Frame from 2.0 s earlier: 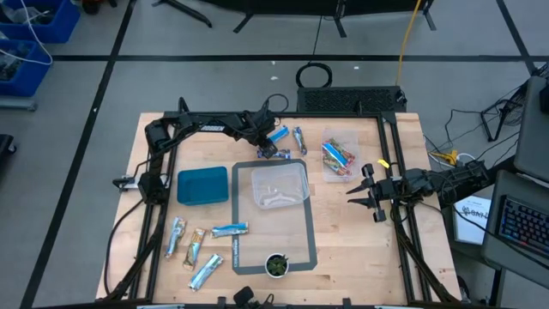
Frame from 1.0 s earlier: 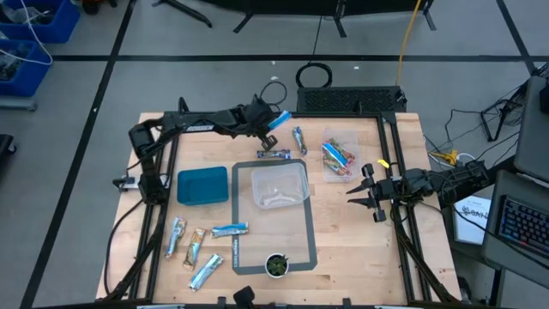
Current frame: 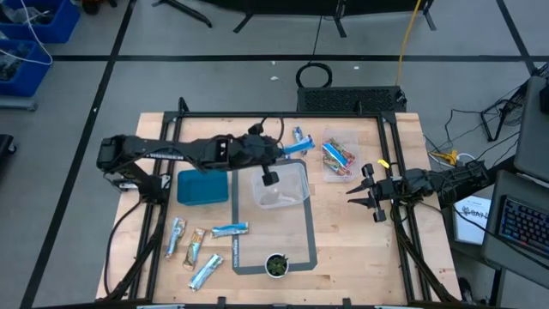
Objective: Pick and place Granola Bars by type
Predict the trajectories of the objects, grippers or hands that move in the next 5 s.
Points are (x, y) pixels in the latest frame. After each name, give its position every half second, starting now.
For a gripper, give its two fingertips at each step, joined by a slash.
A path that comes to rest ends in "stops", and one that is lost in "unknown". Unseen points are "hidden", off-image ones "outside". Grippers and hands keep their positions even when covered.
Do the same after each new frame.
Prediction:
blue granola bar: (298, 147) (293, 160) (271, 174) (258, 186) (258, 189) (261, 188) (265, 178) (268, 175) (279, 179) (282, 182) (277, 183)
robot's left gripper: (284, 150)/(284, 150) (283, 163)/(283, 163) (260, 174)/(260, 174) (254, 191)/(254, 191) (253, 198)/(253, 198) (253, 197)/(253, 197) (257, 186)/(257, 186) (258, 179)/(258, 179) (267, 185)/(267, 185) (271, 185)/(271, 185) (264, 185)/(264, 185)

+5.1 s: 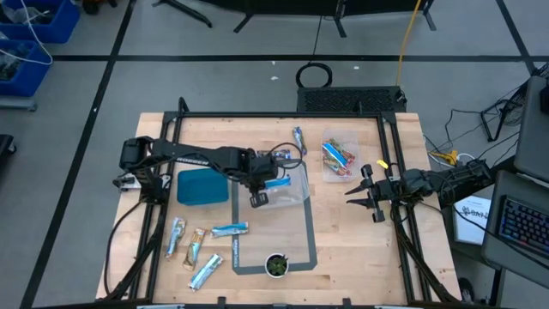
blue granola bar: (275, 183) (274, 177) (272, 174) (269, 173) (270, 175) (273, 177) (275, 180) (275, 184) (272, 191) stops
robot's left gripper: (263, 185)/(263, 185) (261, 179)/(261, 179) (259, 177)/(259, 177) (253, 176)/(253, 176) (258, 180)/(258, 180) (262, 181)/(262, 181) (262, 183)/(262, 183) (263, 184)/(264, 186) (268, 180)/(269, 186) (283, 175)/(282, 182) (267, 128)/(268, 134)

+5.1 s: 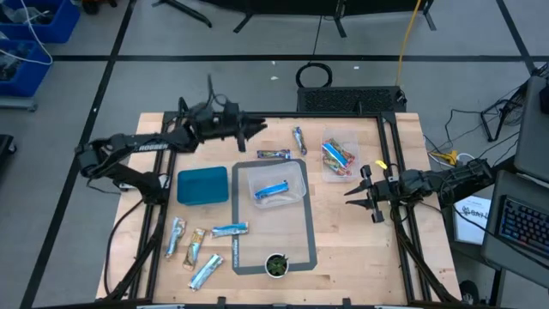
robot's left gripper: (265, 121)/(267, 126) (273, 123)/(276, 127) (296, 132)/(296, 132) (301, 141)/(301, 141) (304, 140)/(304, 140) (304, 138)/(304, 138) (303, 135)/(303, 135) (264, 144)/(264, 144) (261, 143)/(262, 146) (271, 137)/(272, 138) (296, 131)/(296, 131)

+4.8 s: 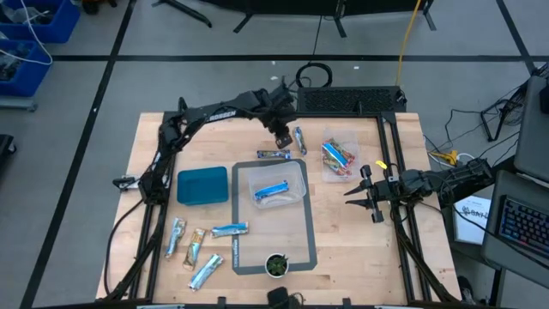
dark blue and silver granola bar: (274, 154) (274, 154) (274, 154) (274, 154) (274, 154) (274, 154) (278, 154) (281, 154) (284, 155) stops
robot's left gripper: (289, 136)/(289, 136) (271, 136)/(271, 137) (252, 148)/(254, 153) (256, 153)/(259, 160) (252, 145)/(255, 152) (255, 145)/(257, 153) (261, 146)/(262, 154) (264, 147)/(266, 155) (265, 151)/(267, 159) (267, 154)/(268, 161) (269, 161)/(270, 169)

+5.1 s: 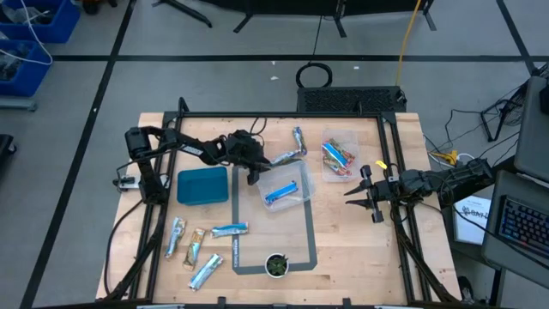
blue granola bar: (281, 192) (283, 191) (287, 191) (292, 189) (293, 189) (293, 189) (293, 189) (293, 189) (291, 189) (288, 189) (285, 189)
dark blue and silver granola bar: (285, 157) (285, 157) (286, 156) (289, 154) (288, 152) (285, 149) (287, 162) (293, 184) (289, 188) (283, 188) (276, 189)
clear plastic container: (286, 185) (287, 185) (291, 185) (296, 183) (297, 183) (297, 183) (297, 183) (297, 183) (295, 183) (293, 183) (290, 185)
robot's left gripper: (270, 163)/(271, 170) (272, 158)/(273, 165) (272, 160)/(273, 167) (277, 157)/(278, 161) (275, 156)/(275, 156) (272, 144)/(272, 144) (274, 177)/(274, 177) (278, 186)/(278, 186) (278, 187)/(278, 187) (272, 187)/(272, 187) (263, 186)/(263, 186)

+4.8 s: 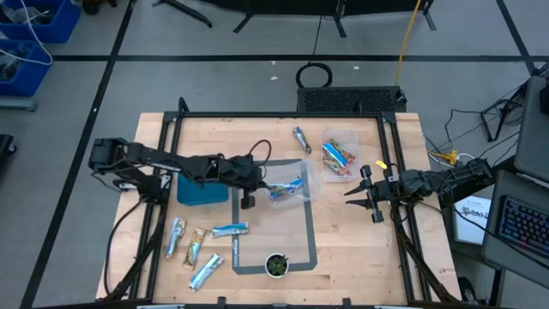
dark blue and silver granola bar: (280, 188) (274, 188) (269, 187) (278, 190) (284, 193) (286, 194) (286, 196) stops
robot's left gripper: (267, 185)/(267, 185) (260, 186)/(260, 186) (258, 184)/(258, 184) (265, 183)/(265, 183) (271, 189)/(271, 189) (273, 189)/(273, 189) (276, 186)/(276, 189) (268, 167)/(268, 173) (233, 164)/(233, 170) (225, 168)/(226, 173) (222, 169)/(222, 175)

